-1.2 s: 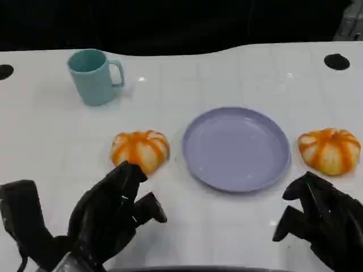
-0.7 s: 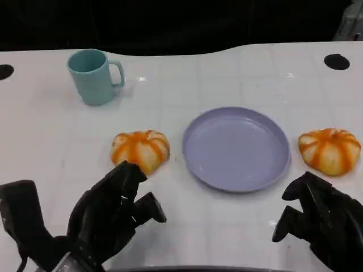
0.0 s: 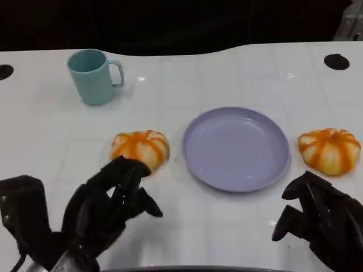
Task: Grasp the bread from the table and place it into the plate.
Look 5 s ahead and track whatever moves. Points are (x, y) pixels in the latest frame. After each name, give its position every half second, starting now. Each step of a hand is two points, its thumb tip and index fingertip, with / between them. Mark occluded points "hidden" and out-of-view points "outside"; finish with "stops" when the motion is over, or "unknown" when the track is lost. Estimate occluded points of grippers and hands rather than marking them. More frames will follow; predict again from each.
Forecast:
orange-striped bread roll: (140, 152) (140, 152) (140, 152) (140, 152) (140, 152) (140, 152) (142, 148) (147, 138) (159, 129) (199, 120) (232, 117)
left robot hand: (161, 215)/(149, 172) (149, 201)/(153, 146) (138, 186)/(157, 120) (141, 180)/(156, 122) (145, 173)/(155, 125) (144, 170)/(155, 131) (145, 165)/(156, 132) (149, 157)/(158, 126) (160, 148)/(167, 119) (200, 140)/(207, 111) (232, 137)/(239, 108)
right robot hand: (275, 239)/(284, 197) (273, 236)/(283, 194) (271, 234)/(282, 192) (272, 237)/(282, 194) (272, 239)/(283, 197) (273, 242)/(284, 199) (274, 244)/(285, 201) (274, 245)/(285, 202) (275, 245)/(285, 202) (273, 245)/(283, 203) (271, 246)/(281, 203)

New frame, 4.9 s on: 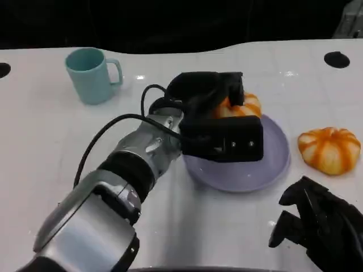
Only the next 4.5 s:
orange-striped bread roll: (231, 113) (233, 135) (233, 144) (233, 150) (233, 155) (233, 160) (233, 163) stops
left robot hand: (231, 133)/(239, 104) (233, 153)/(242, 123) (233, 157)/(241, 118) (231, 158)/(238, 108) (220, 151)/(221, 104) (206, 143)/(199, 102) (194, 149)/(181, 113) (183, 178)/(168, 141) (173, 208)/(154, 169) (167, 226)/(146, 185)

